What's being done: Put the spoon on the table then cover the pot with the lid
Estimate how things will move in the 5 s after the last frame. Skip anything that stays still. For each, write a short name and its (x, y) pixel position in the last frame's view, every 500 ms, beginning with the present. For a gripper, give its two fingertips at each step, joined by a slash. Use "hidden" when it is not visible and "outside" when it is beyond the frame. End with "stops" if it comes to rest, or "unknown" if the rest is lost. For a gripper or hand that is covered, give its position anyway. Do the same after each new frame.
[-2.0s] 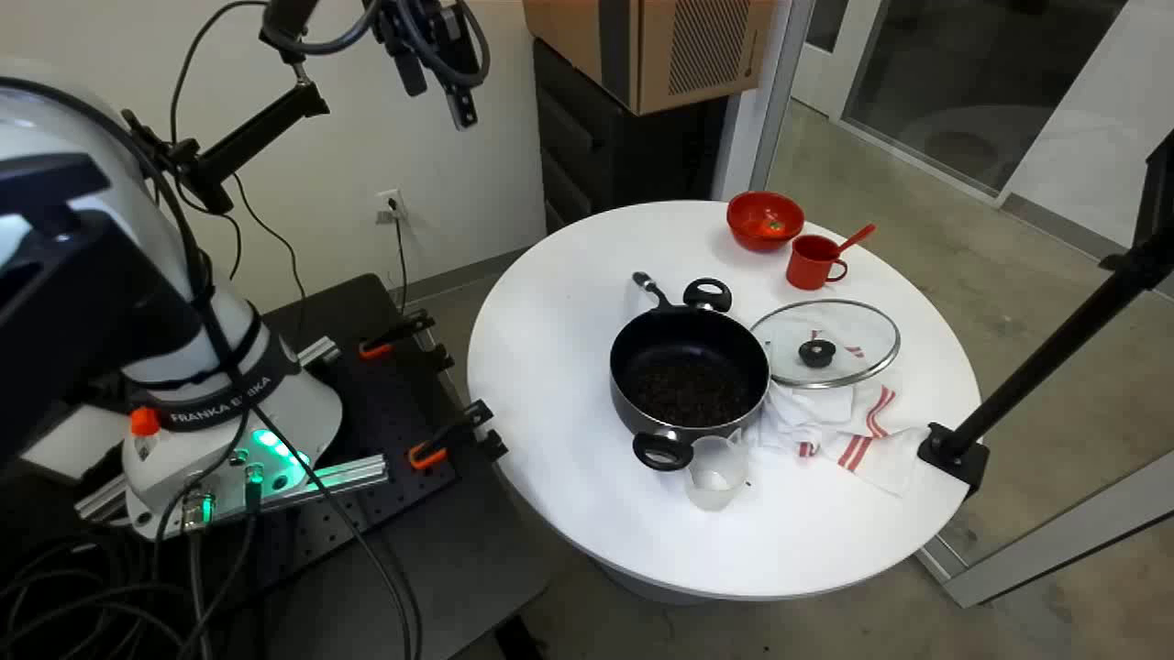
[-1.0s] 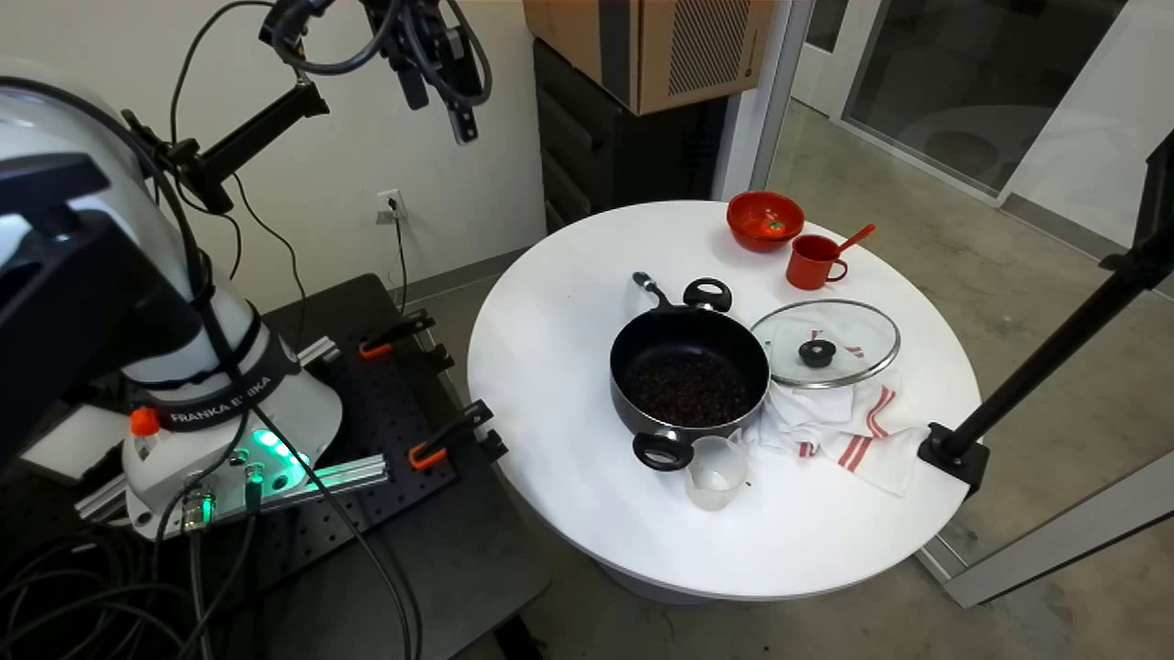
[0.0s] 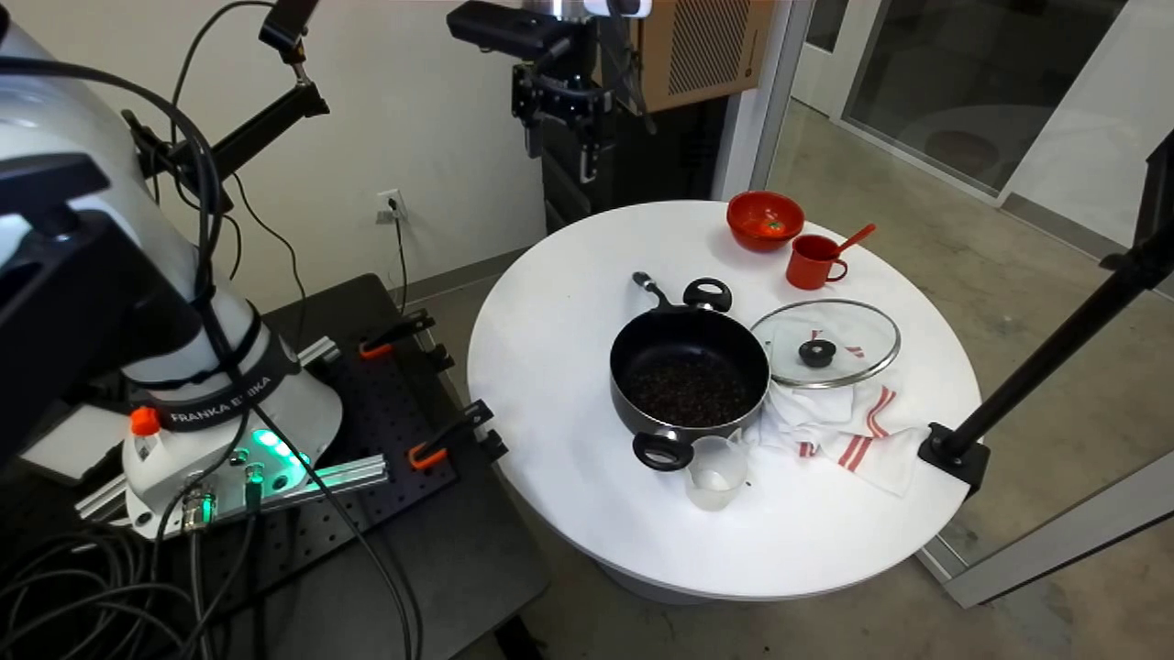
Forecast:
gripper: (591, 179)/(542, 159) (649, 175)/(599, 159) (657, 176)/(607, 160) (634, 195)/(577, 176) (650, 199)/(595, 188) (625, 208)/(578, 208) (660, 225)/(614, 231) (678, 238)/(634, 247) (675, 247)/(631, 255) (678, 264)/(634, 272) (676, 284)/(635, 292)

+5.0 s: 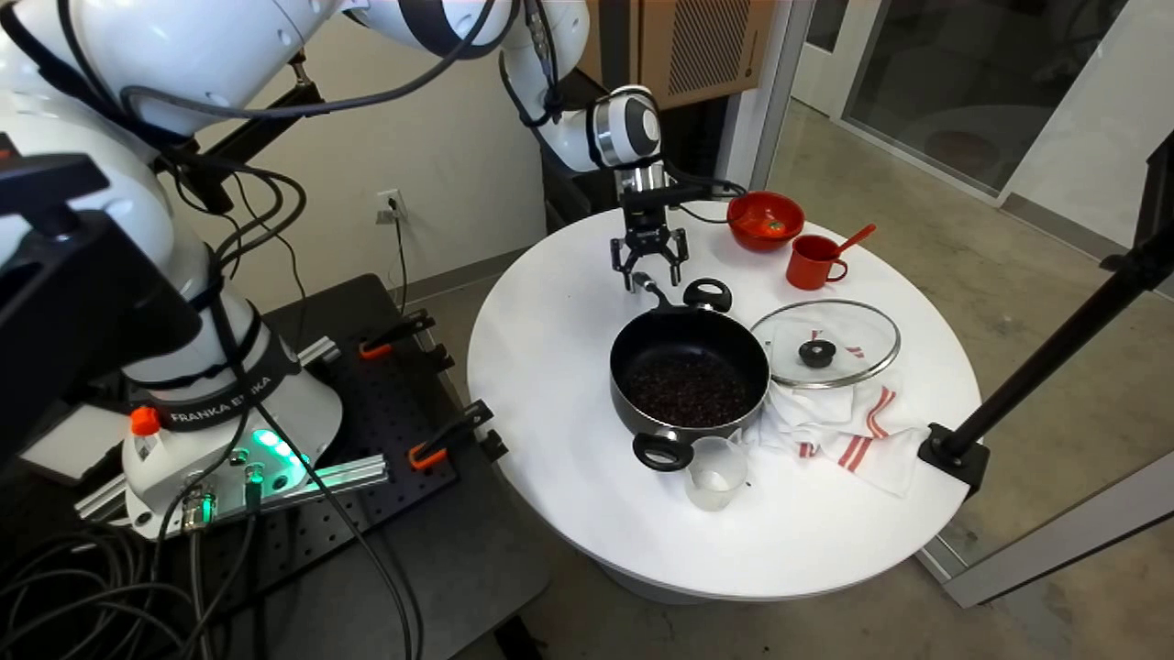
black serving spoon: (671, 319) (673, 319) (675, 312) (691, 231) (677, 209) (650, 222) (647, 256) (646, 275) stops
gripper: (676, 284)/(635, 292) (667, 292)/(650, 295) (667, 285)/(654, 288) (689, 220)/(676, 225) (689, 185)/(676, 189) (669, 194)/(657, 194) (664, 240)/(653, 241) (662, 261)/(649, 262) (672, 255)/(638, 258) (691, 215)/(650, 219) (748, 184)/(702, 188)

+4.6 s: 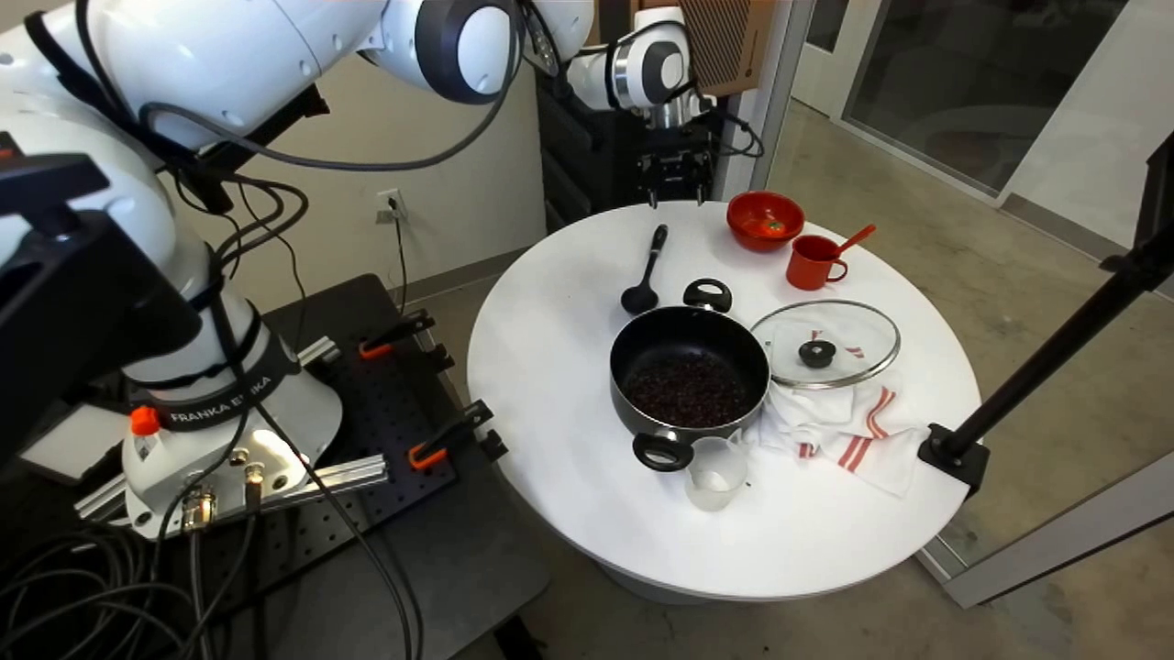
gripper: (700, 204)/(658, 208) (762, 186)/(714, 189) (841, 207)/(785, 205) (922, 250)/(857, 238) (920, 315)/(861, 286) (901, 369)/(851, 329) (867, 394)/(827, 348) (828, 400)/(790, 355) (830, 422)/(792, 376) (866, 408)/(826, 365) (856, 382)/(831, 332)

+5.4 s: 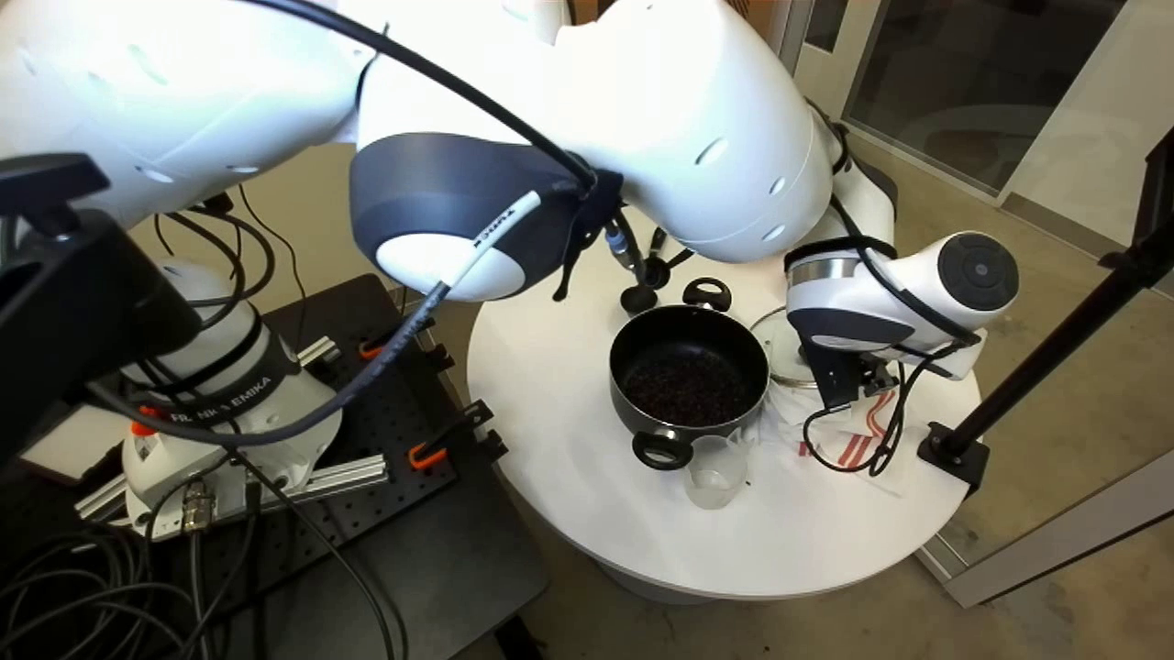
glass lid with black knob: (822, 345) (822, 345) (822, 345) (822, 345) (822, 345) (820, 341) (817, 335) (815, 329) (811, 314) (807, 304) (800, 300)
gripper: (854, 382)/(833, 329) (848, 403)/(830, 348) (855, 402)/(830, 349) (859, 386)/(830, 336) (848, 390)/(820, 342) (841, 398)/(815, 353) (842, 380)/(831, 362) (847, 359)/(841, 348) (848, 334)/(843, 326) (843, 319)/(838, 312) (839, 317)/(834, 309)

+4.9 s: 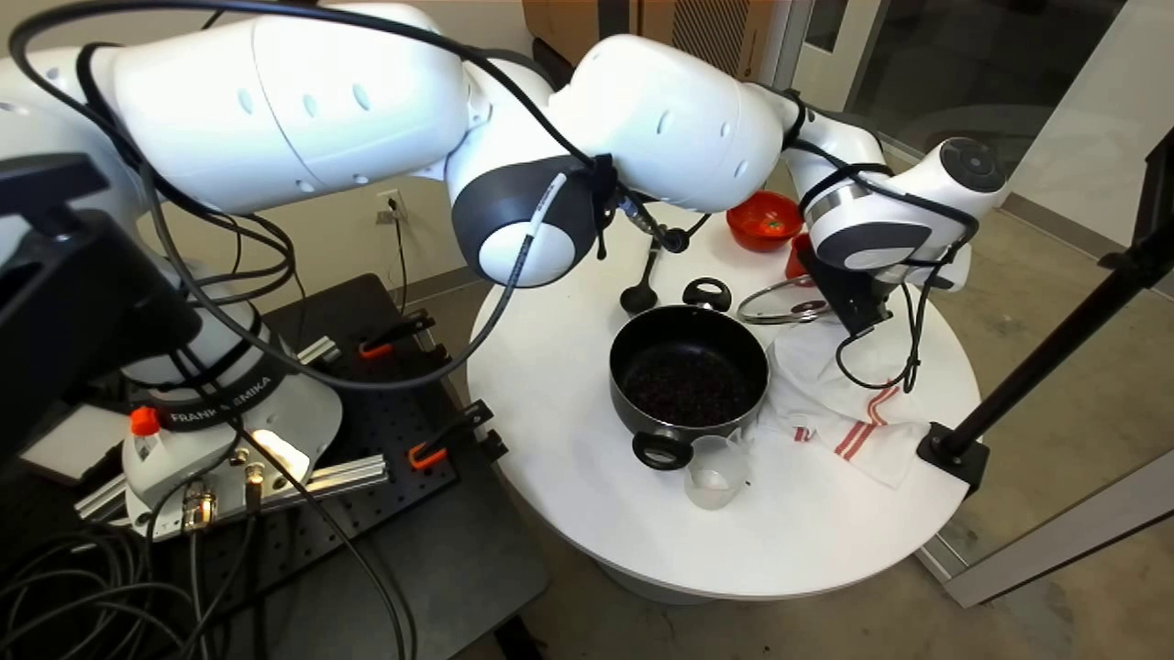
gripper: (839, 317)/(835, 310) (838, 318)/(833, 310) (837, 317)/(833, 311) (826, 343)/(804, 314) (834, 382)/(806, 336) (836, 369)/(810, 323) (816, 347)/(791, 303) (808, 332)/(785, 288) (804, 334)/(783, 289) (802, 355)/(781, 309) (809, 359)/(789, 313)

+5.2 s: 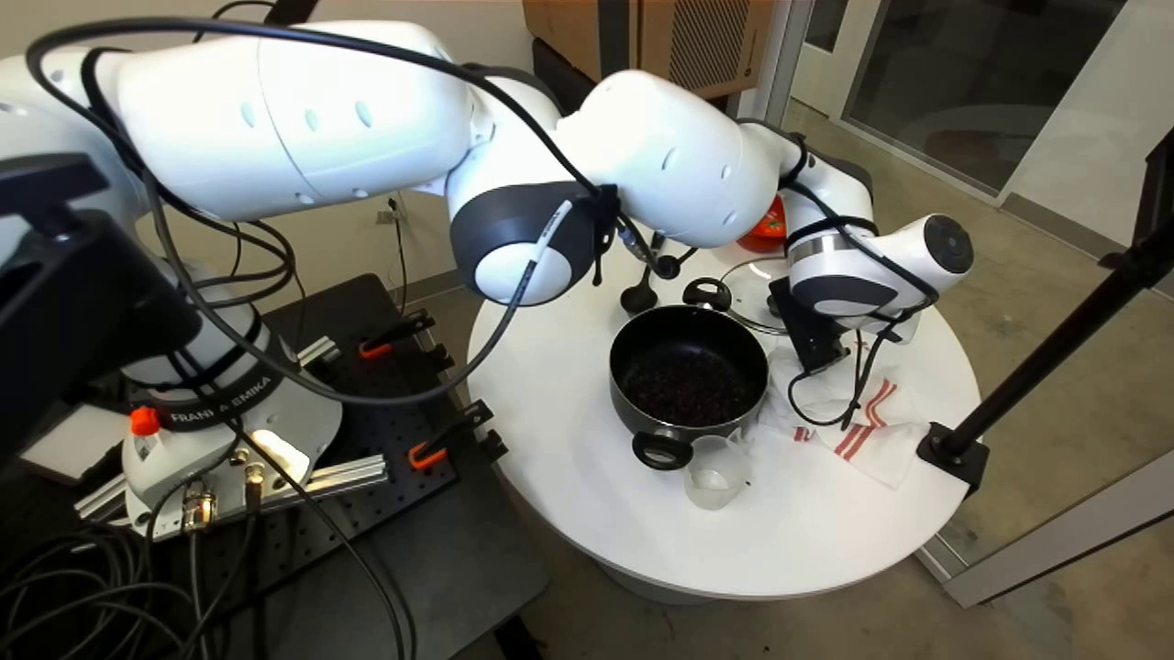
glass lid with black knob: (783, 299) (782, 295) (780, 288) (783, 271) (779, 258) (778, 253) (783, 254) (799, 257) (820, 245) (834, 218) (838, 170)
gripper: (803, 360)/(783, 315) (784, 343)/(773, 317) (785, 318)/(782, 312) (799, 294)/(796, 288) (801, 276)/(798, 272) (809, 264)/(805, 260) (817, 261)/(813, 257) (836, 265)/(832, 261) (863, 246)/(858, 242) (875, 214)/(869, 211) (875, 155)/(868, 153)

